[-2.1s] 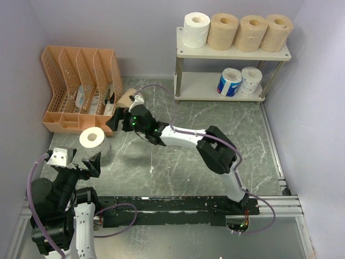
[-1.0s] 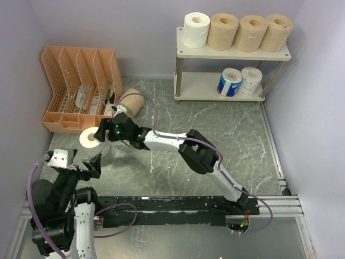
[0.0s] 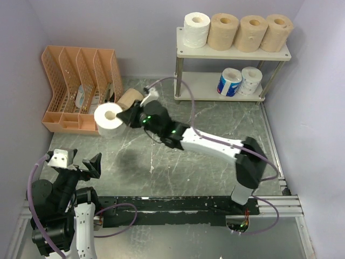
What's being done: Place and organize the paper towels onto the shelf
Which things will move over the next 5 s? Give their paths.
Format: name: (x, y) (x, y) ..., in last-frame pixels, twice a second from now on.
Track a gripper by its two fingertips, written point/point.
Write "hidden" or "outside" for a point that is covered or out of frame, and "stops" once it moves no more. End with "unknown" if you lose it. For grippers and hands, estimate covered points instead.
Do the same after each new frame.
white patterned paper roll: (110, 120) (177, 92) (186, 88) (195, 84) (203, 78) (210, 81) stops
right gripper: (116, 115)/(126, 124) (183, 91)/(189, 102) (192, 87)/(197, 97) (200, 82)/(204, 92) (208, 77)/(210, 86) (216, 77)/(219, 86) (215, 76)/(220, 87) (207, 74)/(217, 89) (203, 52)/(221, 71) (176, 34)/(208, 13) (169, 38)/(198, 13)

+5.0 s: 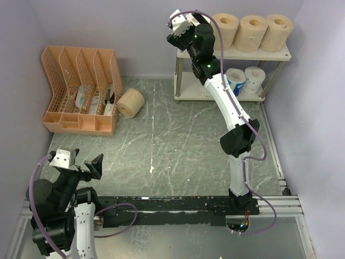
plain white paper roll: (196, 30) (197, 30) (199, 31) (199, 31) (199, 31) (200, 29) (198, 29) (179, 46) (171, 93) (163, 130) (163, 130)
right gripper: (168, 39)/(197, 13) (174, 41)/(196, 22) (180, 44)/(195, 30) (186, 47)/(200, 32) (170, 41)/(204, 15) (177, 35)/(205, 16) (188, 36)/(199, 27) (180, 62)/(188, 53) (178, 102)/(188, 90) (174, 135)/(185, 121) (163, 136)/(179, 119)

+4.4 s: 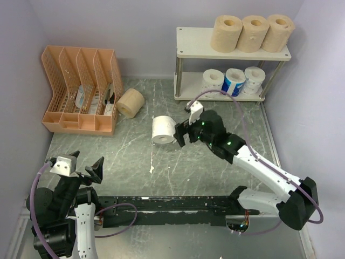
white patterned paper roll: (212, 83) (212, 83) (212, 83) (212, 83) (212, 83) (212, 82) (214, 79) (212, 77) stops
plain white paper roll: (163, 130) (163, 130) (163, 130) (167, 129) (174, 126) (188, 114) (201, 80) (195, 83) (191, 84) stops
right gripper: (175, 134)/(185, 121) (164, 136)/(180, 120) (153, 137)/(175, 118) (165, 135)/(176, 122) (175, 132)/(180, 132) (185, 116)/(188, 128) (200, 82)/(200, 94) (194, 84)/(194, 95) (188, 77)/(188, 91) (169, 89)/(178, 103) (137, 107)/(151, 104)

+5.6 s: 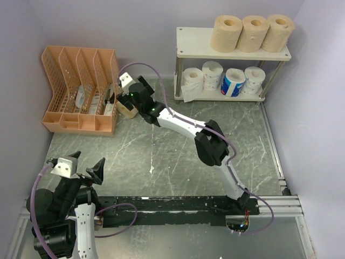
brown paper roll: (130, 103) (130, 103) (132, 104) (133, 103) (143, 78) (154, 52) (175, 37) (188, 33) (197, 29) (199, 27) (199, 27)
right gripper: (118, 98)/(140, 77) (114, 110)/(134, 89) (126, 108)/(137, 92) (137, 104)/(142, 93) (146, 82)/(152, 82) (156, 60)/(162, 72) (175, 43)/(178, 57) (188, 35)/(187, 49) (194, 31)/(194, 46) (192, 35)/(197, 52) (183, 96)/(196, 113)

